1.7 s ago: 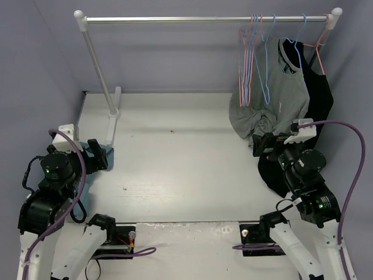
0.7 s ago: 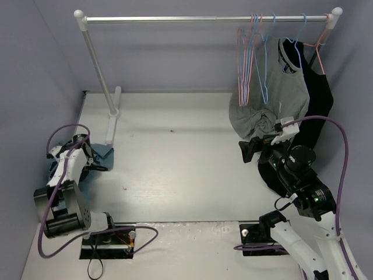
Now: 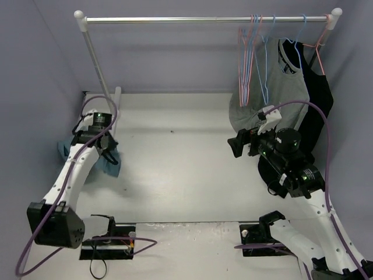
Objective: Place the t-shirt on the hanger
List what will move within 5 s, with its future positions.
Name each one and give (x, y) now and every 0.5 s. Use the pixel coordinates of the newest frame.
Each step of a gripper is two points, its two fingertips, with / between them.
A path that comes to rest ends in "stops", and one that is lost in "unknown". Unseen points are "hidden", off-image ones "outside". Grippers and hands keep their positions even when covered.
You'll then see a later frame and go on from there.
blue t-shirt: (90, 157) (154, 169) (189, 175) (189, 175) (186, 174) (180, 172) (178, 174) (176, 170) (172, 162) (157, 135) (165, 154)
pink wire hanger: (243, 61) (243, 61) (243, 61) (243, 61) (243, 61) (243, 61) (243, 61) (244, 59) (245, 54) (251, 56) (246, 56)
robot's left gripper: (108, 148)/(109, 148) (129, 148)/(139, 147) (136, 163)/(147, 162) (171, 172)/(181, 175) (166, 166)/(166, 166) (115, 173)/(125, 171) (167, 147)/(178, 148) (183, 159)/(184, 159) (155, 128)/(155, 128) (112, 119)/(112, 119) (117, 173)/(128, 169)
robot's right gripper: (228, 140)/(248, 132) (222, 135)/(242, 127) (200, 152)/(218, 144) (216, 159)/(231, 160) (222, 166)/(233, 168) (217, 163)/(227, 165) (225, 157)/(235, 159) (221, 159)/(228, 161) (207, 138)/(207, 138) (214, 99)/(214, 99) (206, 167)/(219, 161)

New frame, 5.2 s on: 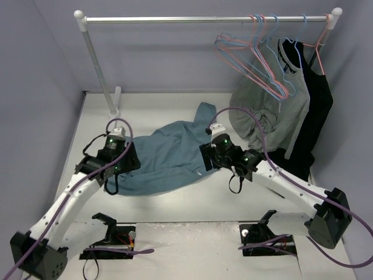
blue t-shirt: (166, 156) (166, 156) (166, 156) (151, 138) (150, 144) (155, 155) (159, 157) stops
pink wire hanger: (251, 60) (239, 61) (248, 61) (238, 58) (241, 58) (245, 59) (244, 60) (248, 63) stops
robot's left gripper: (130, 167)/(139, 164) (160, 170)/(169, 170) (160, 178)/(161, 179) (138, 131)/(139, 131) (123, 150)/(124, 150) (125, 178)/(132, 176) (131, 168)/(139, 166) (160, 166)/(169, 165) (170, 176)/(178, 176) (158, 184)/(161, 184) (149, 184)/(150, 184)
robot's right gripper: (206, 161)/(219, 156) (209, 162)/(222, 158) (209, 168)/(218, 166) (201, 135)/(202, 135) (197, 145)/(197, 145) (201, 171)/(206, 170) (199, 176)/(210, 173) (205, 162)/(217, 160) (215, 161)/(228, 159) (216, 162)/(229, 160) (206, 145)/(218, 142)

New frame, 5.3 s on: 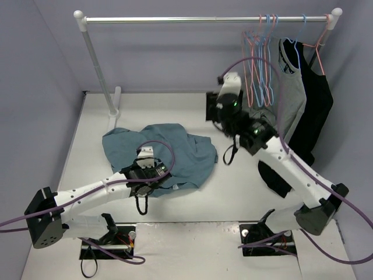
pink wire hanger: (249, 63) (250, 62) (250, 62) (250, 63) (249, 62) (231, 74) (220, 97) (223, 118) (224, 122) (222, 124) (217, 127)
robot's left gripper: (143, 182)/(151, 181) (138, 180)/(150, 178) (138, 178)/(150, 177) (138, 178)/(150, 177) (138, 179)/(150, 177) (139, 179)/(151, 178) (152, 182)/(164, 182) (164, 184)/(175, 185) (162, 188)/(170, 189) (158, 192)/(164, 193) (154, 172)/(154, 172)
robot's right gripper: (210, 107)/(225, 106) (234, 77)/(245, 76) (245, 73)/(253, 73) (251, 77)/(259, 77) (254, 76)/(254, 76) (252, 70)/(253, 70) (229, 124)/(229, 123) (236, 136)/(237, 136) (236, 139)/(237, 139) (236, 140)/(236, 139) (233, 143)/(233, 143)

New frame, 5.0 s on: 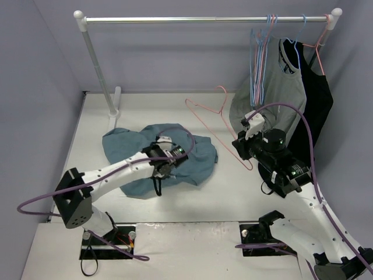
blue t-shirt: (160, 157) (158, 150) (156, 148) (157, 152) (157, 152) (157, 152) (157, 152) (156, 151) (152, 145) (149, 141) (152, 148)
pink wire hanger: (219, 125) (200, 143) (192, 150) (193, 151) (182, 158) (183, 158) (182, 158) (178, 156) (174, 145) (168, 137) (165, 149)
robot's left gripper: (155, 174)/(156, 174) (138, 140)/(139, 140) (141, 130)/(141, 130) (136, 151)/(136, 151) (136, 151)/(136, 151) (134, 151)/(134, 151) (137, 148)/(137, 148) (140, 148)/(140, 148) (145, 127)/(145, 127) (139, 113)/(139, 113) (139, 137)/(139, 137)
robot's right gripper: (233, 142)/(233, 142) (221, 157)/(222, 157) (215, 164)/(215, 163) (216, 163)/(216, 163) (206, 168)/(206, 168) (207, 169)/(208, 169) (206, 169)/(207, 169) (201, 170)/(201, 169) (194, 158)/(194, 158) (189, 148)/(189, 147) (189, 161)/(189, 160)

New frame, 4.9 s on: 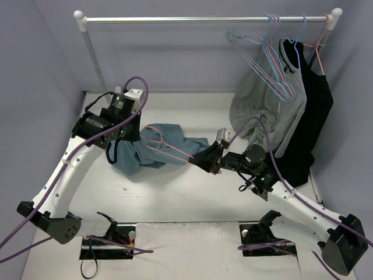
pink wire hanger: (165, 149) (165, 150) (161, 151) (159, 151) (158, 152) (157, 153) (156, 153) (157, 154) (159, 155) (160, 151) (158, 151)
robot's left gripper: (138, 135)/(139, 135) (140, 147)/(140, 147) (147, 145)/(148, 145) (154, 145)/(154, 145) (150, 145)/(158, 147) (140, 141)/(151, 145) (124, 145)/(135, 148) (135, 143)/(143, 148) (145, 150)/(146, 152) (147, 148)/(149, 150) (149, 146)/(151, 148)
robot's right gripper: (189, 160)/(189, 159) (187, 158)/(187, 157) (183, 158)/(184, 158) (181, 156)/(181, 156) (181, 158)/(181, 157) (180, 159)/(180, 158) (179, 157)/(179, 157) (179, 159)/(179, 158) (182, 156)/(182, 156) (183, 154)/(183, 153) (182, 153)/(182, 153)

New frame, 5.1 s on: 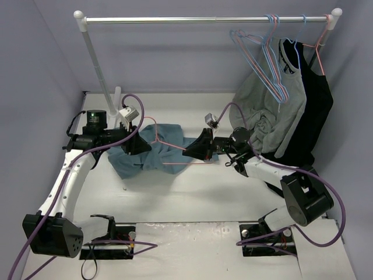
blue t-shirt: (155, 150) (147, 160) (149, 162) (149, 163) (148, 157) (155, 145) (165, 157) (159, 163) (157, 164) stops
pink wire hanger: (158, 151) (159, 151) (146, 150) (142, 151) (138, 142) (139, 117) (148, 137) (142, 154) (137, 156) (138, 158) (139, 159)
robot's left gripper: (150, 145)/(152, 148) (150, 147)/(150, 147) (138, 153)/(139, 153) (135, 157)/(135, 157) (130, 153)/(131, 154) (124, 104)/(125, 104) (147, 155)/(147, 156) (135, 162)/(135, 162) (133, 168)/(134, 168) (134, 168)/(134, 168) (136, 167)/(137, 167)
robot's right gripper: (182, 153)/(182, 153) (179, 150)/(181, 142) (192, 126)/(200, 117) (178, 157)/(185, 150) (183, 153)/(183, 153) (207, 104)/(207, 104) (209, 150)/(220, 147) (177, 162)/(187, 160) (159, 156)/(170, 155) (160, 166)/(167, 165) (175, 163)/(175, 163)

